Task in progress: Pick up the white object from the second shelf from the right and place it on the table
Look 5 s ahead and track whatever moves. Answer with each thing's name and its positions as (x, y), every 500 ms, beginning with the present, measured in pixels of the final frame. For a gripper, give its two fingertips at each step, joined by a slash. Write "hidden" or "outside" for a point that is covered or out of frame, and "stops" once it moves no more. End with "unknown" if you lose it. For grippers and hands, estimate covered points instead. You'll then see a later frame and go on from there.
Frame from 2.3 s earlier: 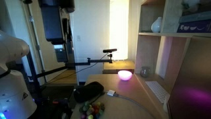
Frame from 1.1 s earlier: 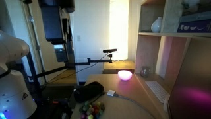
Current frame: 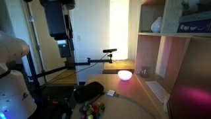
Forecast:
gripper: (66, 57)/(71, 51) (77, 32)/(74, 37) (90, 10)/(81, 22) (90, 0)/(80, 15) outside/(80, 7) outside outside outside outside outside outside

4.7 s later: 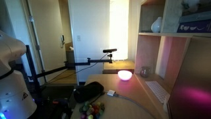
gripper: outside outside outside outside outside outside outside/(143, 4) (165, 5)/(144, 11) (167, 5)/(146, 11) (169, 5)/(150, 11) (173, 7)/(153, 12)

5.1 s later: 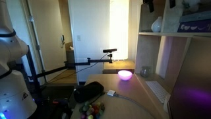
gripper: (173, 7)/(154, 12) (174, 8)/(154, 12) (178, 9)/(158, 14) (187, 7)/(165, 13) (188, 4)/(166, 11) outside/(173, 8) (195, 0)/(172, 8) (195, 0)/(172, 8) (195, 0)/(172, 8) (196, 1)/(172, 9) outside/(178, 5)

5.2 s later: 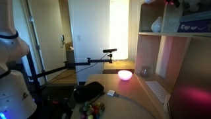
white and green plush toy: (193, 4) (193, 4) (193, 4) (193, 4) (193, 4) (193, 4) (193, 4) (193, 3) (188, 6) (175, 14) (162, 25)
gripper: outside/(181, 5) (206, 1)/(180, 10) (202, 2)/(177, 11) (202, 2)/(177, 11) (206, 2)/(181, 11) (203, 5)/(187, 11) (196, 8)/(194, 8) (196, 7)/(194, 8) (190, 13)/(189, 13) (178, 15)/(176, 16) (168, 11)/(166, 11)

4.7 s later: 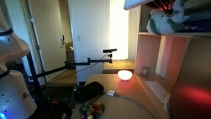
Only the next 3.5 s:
white and green plush toy: (166, 20) (160, 29) (159, 32) (158, 31) (151, 36) (144, 34) (142, 40) (147, 79)
gripper: (173, 13)/(171, 13) (165, 11)/(164, 12) (161, 15)/(160, 15) (154, 12)/(152, 12) (149, 13)/(147, 13) (143, 12)/(141, 12) (139, 12)/(137, 13) (141, 11)/(134, 15)

